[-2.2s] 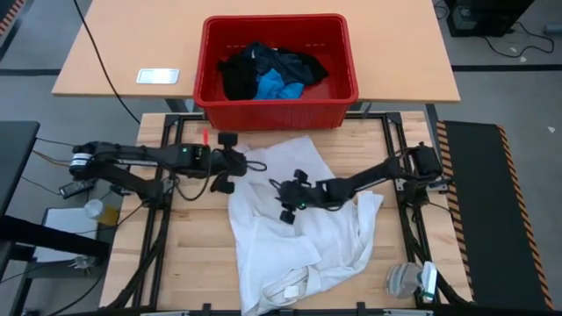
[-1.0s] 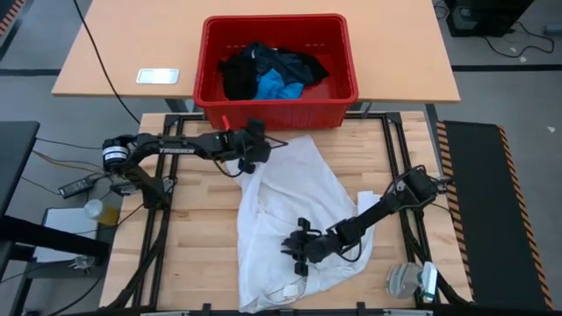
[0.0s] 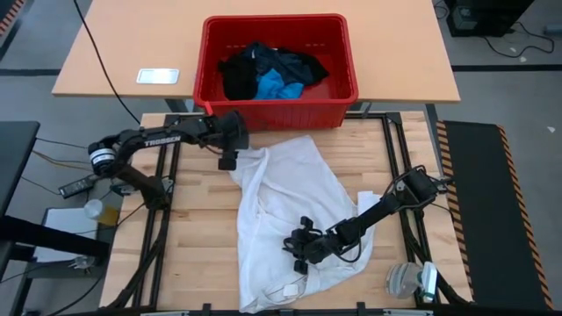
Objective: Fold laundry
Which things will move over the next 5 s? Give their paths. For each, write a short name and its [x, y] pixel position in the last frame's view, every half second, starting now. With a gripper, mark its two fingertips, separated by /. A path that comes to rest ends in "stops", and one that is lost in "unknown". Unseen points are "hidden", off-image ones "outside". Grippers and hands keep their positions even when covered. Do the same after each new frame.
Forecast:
robot's left gripper: [240, 142]/[239, 153] [237, 145]/[236, 151] [245, 128]/[245, 128] [265, 114]/[265, 114] [264, 134]/[264, 134] [275, 140]/[273, 148] [263, 110]/[264, 127] [261, 177]/[257, 193] [267, 180]/[264, 194] [265, 182]/[263, 195] [262, 182]/[260, 195]
robot's right gripper: [283, 248]/[284, 242] [283, 248]/[284, 241] [289, 261]/[289, 255] [289, 261]/[290, 254] [288, 258]/[289, 251] [288, 258]/[288, 251] [290, 245]/[291, 238] [340, 229]/[345, 220] [372, 217]/[380, 210] [374, 214]/[381, 210] [371, 215]/[373, 214]

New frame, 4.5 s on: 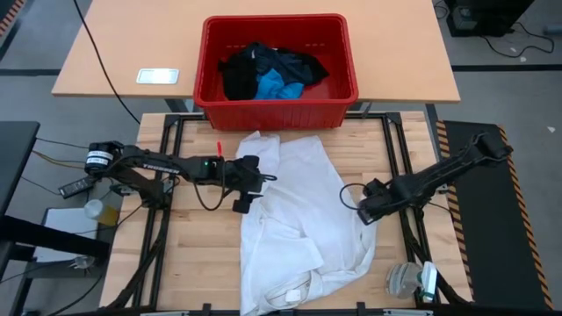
white shirt: [299, 226] [296, 226] [294, 226] [290, 226] [285, 226] stops
robot's left gripper: [265, 182]/[263, 195] [262, 182]/[260, 195] [257, 186]/[255, 199] [261, 182]/[259, 196] [256, 178]/[254, 192] [255, 182]/[253, 196] [255, 190]/[251, 203] [254, 197]/[249, 210] [260, 196]/[257, 210] [272, 169]/[270, 183] [263, 154]/[266, 167]
robot's right gripper: [374, 214]/[381, 210] [371, 215]/[373, 214] [331, 229]/[331, 229] [285, 260]/[285, 260] [258, 287]/[258, 287] [253, 298]/[251, 287] [261, 307]/[256, 285] [279, 301]/[276, 280] [314, 227]/[318, 213] [316, 181]/[325, 173] [305, 152]/[314, 148]

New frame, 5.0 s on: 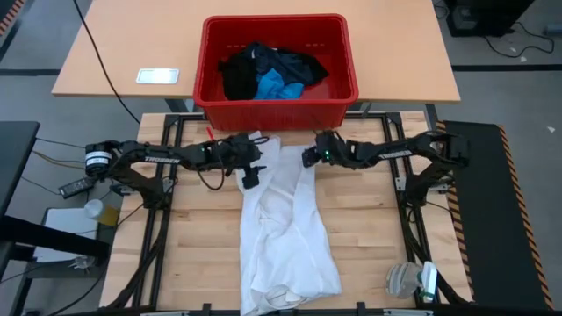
robot's left gripper: [263, 154]/[266, 167] [259, 154]/[263, 166] [259, 155]/[262, 167] [259, 155]/[262, 167] [259, 149]/[262, 161] [239, 161]/[244, 171] [231, 149]/[238, 158] [234, 139]/[240, 146] [252, 142]/[255, 147] [261, 146]/[261, 146] [250, 197]/[250, 197]
robot's right gripper: [305, 152]/[314, 148] [308, 148]/[317, 146] [309, 147]/[317, 146] [311, 149]/[311, 149] [300, 131]/[300, 130] [301, 174]/[301, 174] [305, 191]/[305, 190] [304, 192]/[304, 191] [305, 198]/[305, 198] [310, 166]/[310, 165] [312, 201]/[312, 201]

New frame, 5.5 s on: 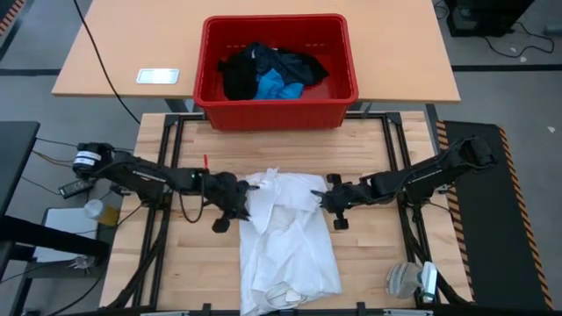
robot's left gripper: [250, 218]/[249, 221] [249, 225]/[241, 237] [253, 176]/[255, 186] [263, 190]/[262, 196] [260, 214]/[260, 214] [250, 242]/[244, 250] [261, 230]/[256, 241] [265, 232]/[259, 242] [263, 230]/[263, 230] [257, 225]/[256, 226] [253, 218]/[251, 226]
robot's right gripper: [319, 206]/[319, 205] [335, 230]/[335, 223] [320, 197]/[321, 189] [315, 197]/[316, 190] [314, 196]/[314, 189] [315, 204]/[315, 197] [319, 206]/[320, 199] [318, 207]/[319, 199] [318, 206]/[319, 199] [326, 211]/[327, 203] [325, 222]/[331, 210]

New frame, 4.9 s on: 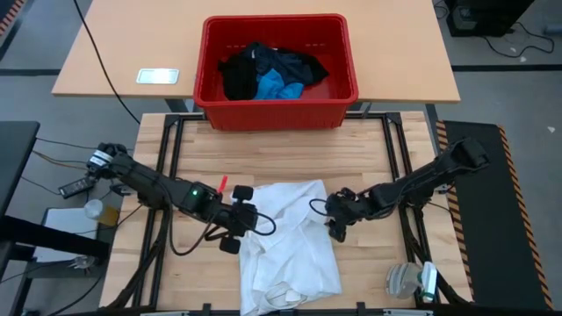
robot's left gripper: [255, 219]/[254, 227] [251, 217]/[250, 225] [252, 216]/[251, 223] [253, 215]/[251, 223] [252, 214]/[251, 222] [253, 213]/[251, 221] [253, 212]/[251, 220] [267, 208]/[265, 215] [270, 219]/[268, 226] [259, 236]/[256, 242] [259, 236]/[257, 244]
robot's right gripper: [325, 224]/[329, 212] [319, 223]/[323, 215] [325, 219]/[330, 212] [319, 215]/[324, 209] [320, 207]/[320, 207] [323, 218]/[323, 217] [335, 241]/[335, 240] [336, 239]/[335, 234] [342, 244]/[339, 233] [332, 239]/[333, 228] [324, 224]/[326, 213]

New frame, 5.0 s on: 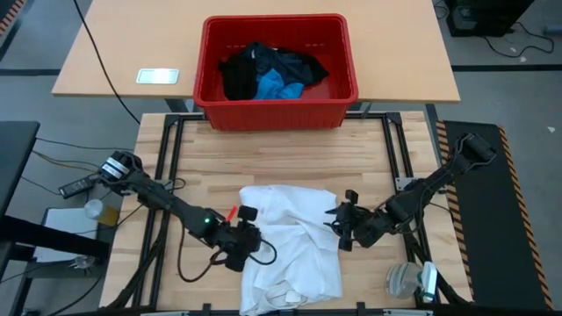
robot's left gripper: [259, 236]/[257, 244] [266, 233]/[264, 240] [264, 226]/[262, 233] [266, 229]/[262, 241] [264, 233]/[264, 234] [247, 248]/[247, 248] [248, 247]/[246, 253] [251, 223]/[248, 238] [250, 184]/[252, 195] [256, 175]/[257, 190] [260, 190]/[259, 203]
robot's right gripper: [324, 224]/[326, 213] [317, 220]/[319, 209] [305, 225]/[307, 214] [304, 228]/[306, 217] [304, 227]/[306, 217] [305, 229]/[307, 218] [305, 236]/[306, 226] [308, 232]/[309, 221] [314, 207]/[316, 194] [322, 198]/[327, 181] [324, 202]/[328, 185]

